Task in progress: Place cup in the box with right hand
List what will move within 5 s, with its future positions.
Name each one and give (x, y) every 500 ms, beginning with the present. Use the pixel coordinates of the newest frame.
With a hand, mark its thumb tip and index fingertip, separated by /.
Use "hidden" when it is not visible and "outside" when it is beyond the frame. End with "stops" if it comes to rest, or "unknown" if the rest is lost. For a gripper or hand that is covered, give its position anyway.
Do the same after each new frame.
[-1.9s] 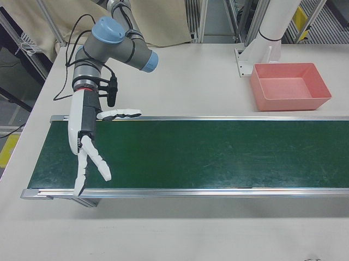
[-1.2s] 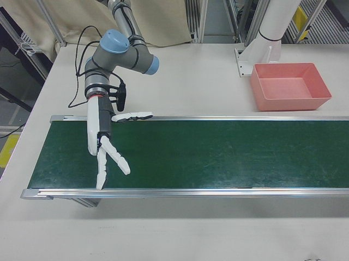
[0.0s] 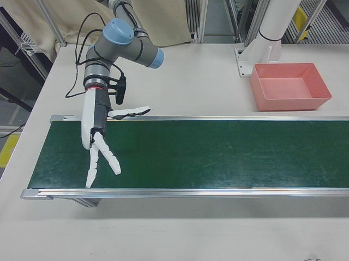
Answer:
five-fingered robot hand: (150, 109)/(119, 173) (158, 110)/(131, 173) (162, 112)/(137, 172) (161, 115)/(136, 172) (166, 116)/(144, 173) (177, 115)/(158, 174) (187, 115)/(173, 175) (190, 115)/(177, 176) (192, 115)/(177, 178) stops

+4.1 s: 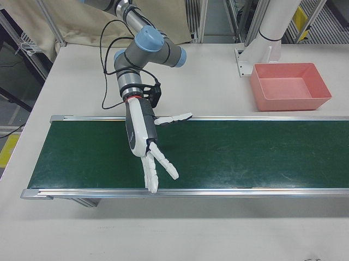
five-fingered robot hand: (192, 115)/(177, 178) (193, 115)/(178, 178) (194, 114)/(179, 177) (195, 113)/(181, 177) (197, 115)/(183, 177) (199, 116)/(185, 177) (202, 118)/(188, 177) (202, 121)/(187, 176) stops

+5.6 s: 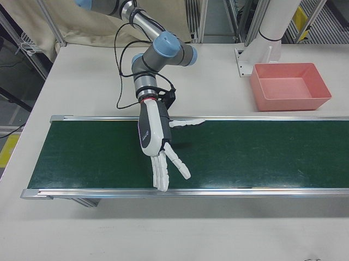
blue plastic cup: hidden hidden (348, 143) (342, 142) (334, 141) (323, 141) (312, 141) (300, 141) (288, 141) (276, 141) (264, 141)
five-fingered robot hand: (205, 120)/(189, 178) (214, 122)/(203, 176) (224, 124)/(216, 174) (225, 124)/(218, 174) (225, 125)/(217, 175) (225, 125)/(217, 175) (225, 124)/(218, 175) (228, 124)/(221, 174) (234, 123)/(230, 171) (239, 122)/(237, 169) (244, 121)/(242, 168)

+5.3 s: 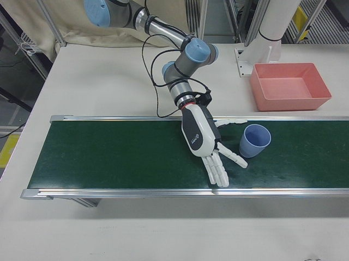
blue plastic cup: (255, 141) (249, 138) (243, 135) (238, 131) (260, 101) (283, 71) (297, 53) (291, 63) (281, 82) (282, 92) (293, 95)
five-fingered robot hand: (247, 121)/(246, 166) (248, 121)/(248, 163) (250, 121)/(250, 159) (252, 121)/(252, 154) (269, 91)/(275, 120) (287, 62)/(299, 86) (298, 43)/(315, 65) (292, 53)/(315, 77) (295, 51)/(315, 76) (261, 71)/(267, 102) (198, 107)/(178, 150)

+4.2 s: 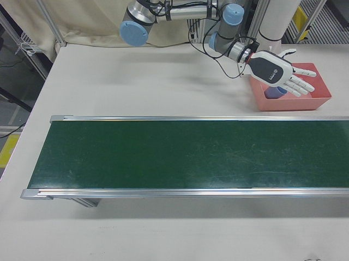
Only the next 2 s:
blue plastic cup: (276, 91) (287, 94) (298, 97) stops
five-fingered robot hand: (296, 51)/(316, 75) (232, 87)/(227, 123) (170, 124)/(138, 171) (133, 135)/(93, 180) (106, 144)/(60, 187)

